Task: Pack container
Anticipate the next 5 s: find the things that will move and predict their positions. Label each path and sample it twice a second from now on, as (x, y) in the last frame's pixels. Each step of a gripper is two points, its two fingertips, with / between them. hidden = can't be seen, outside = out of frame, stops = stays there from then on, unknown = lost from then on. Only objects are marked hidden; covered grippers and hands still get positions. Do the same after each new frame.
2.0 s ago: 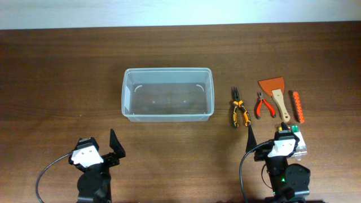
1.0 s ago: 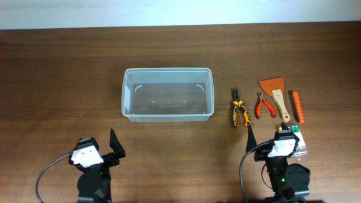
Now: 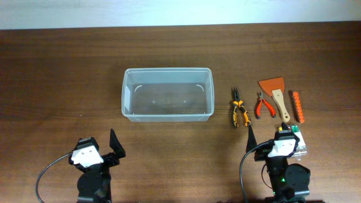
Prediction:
robot's right gripper: (251, 127)/(281, 123) (268, 102)/(304, 99) (261, 47)/(296, 32) (251, 63)/(279, 57) (244, 99)/(266, 95) (240, 104)/(256, 101) (239, 114)/(251, 111) (238, 115)/(248, 112) (242, 111)/(252, 109) (242, 113)/(251, 110) (242, 115)/(250, 113)

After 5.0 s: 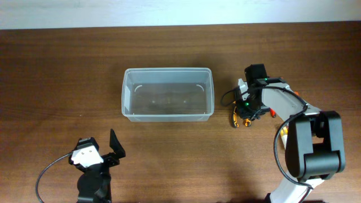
yellow and black pliers: (240, 109) (240, 108) (243, 74) (199, 84) (170, 96) (166, 101) (169, 106) stops
robot's right gripper: (242, 115)/(250, 113) (245, 113)/(247, 113) (249, 79)/(250, 78) (212, 69)/(213, 68) (175, 89)/(174, 88) (173, 94)/(173, 93) (174, 103)/(173, 98) (173, 102)/(177, 89) (246, 60)/(265, 52) (260, 82)/(275, 80) (252, 108)/(262, 107)

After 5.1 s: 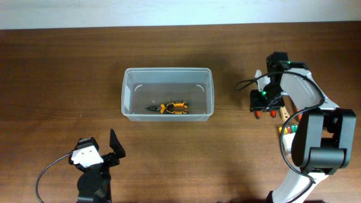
small red cutting pliers: (264, 106) (264, 106) (264, 106) (264, 106) (264, 106) (265, 106) (264, 89) (263, 64) hidden (170, 96) (169, 99)
robot's right gripper: (252, 110)/(262, 110) (244, 110)/(267, 110) (250, 109)/(260, 110) (256, 107)/(265, 108) (257, 107)/(264, 108) (257, 109)/(262, 110) (260, 104)/(261, 104) (229, 50)/(229, 50) (178, 79)/(178, 78) (171, 101)/(172, 99) (172, 107)/(179, 94)

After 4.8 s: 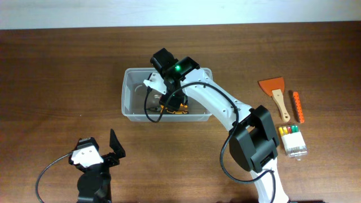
orange scraper with wooden handle: (275, 96) (275, 96) (275, 96) (275, 96) (275, 96) (275, 96) (275, 96) (274, 95) (241, 41) (164, 76) (166, 94)
robot's right gripper: (169, 107)/(174, 94) (210, 76)/(223, 65) (283, 78)/(300, 75) (281, 104)/(296, 101) (275, 110)/(288, 107) (276, 107)/(284, 105) (275, 108)/(283, 106) (278, 106)/(280, 105) (250, 54)/(252, 52) (181, 82)/(181, 80) (180, 100)/(180, 98)

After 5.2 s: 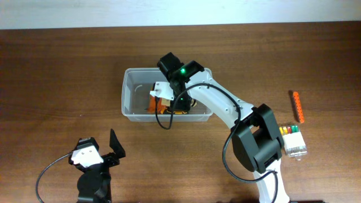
orange scraper with wooden handle: (168, 101) (161, 97) stops
orange socket rail: (297, 107) (297, 107) hidden (297, 107) (297, 107) (297, 107) (297, 107) (296, 106) (247, 73) (206, 50) (194, 70)
robot's right gripper: (179, 105)/(180, 101) (177, 95)/(185, 79) (266, 57)/(287, 50) (303, 75)/(324, 74) (290, 105)/(307, 104) (286, 111)/(301, 110) (290, 110)/(297, 109) (293, 109)/(294, 109) (276, 64)/(277, 64) (192, 56)/(193, 55) (173, 90)/(173, 89)

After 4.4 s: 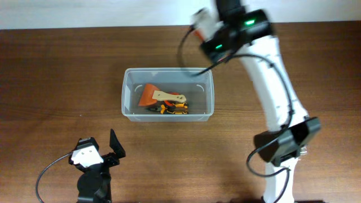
orange socket rail: (209, 46) (197, 66) (185, 86) (178, 101) (188, 98) (192, 96) stops
robot's right gripper: (209, 47)/(210, 46) (170, 83)/(171, 81) (177, 106)/(177, 104) (175, 99)/(176, 96) (189, 101)/(198, 86) (195, 87)/(210, 71) (272, 69)/(307, 64) (295, 96)/(330, 97) (284, 128)/(312, 127) (284, 138)/(310, 136) (280, 140)/(301, 139)

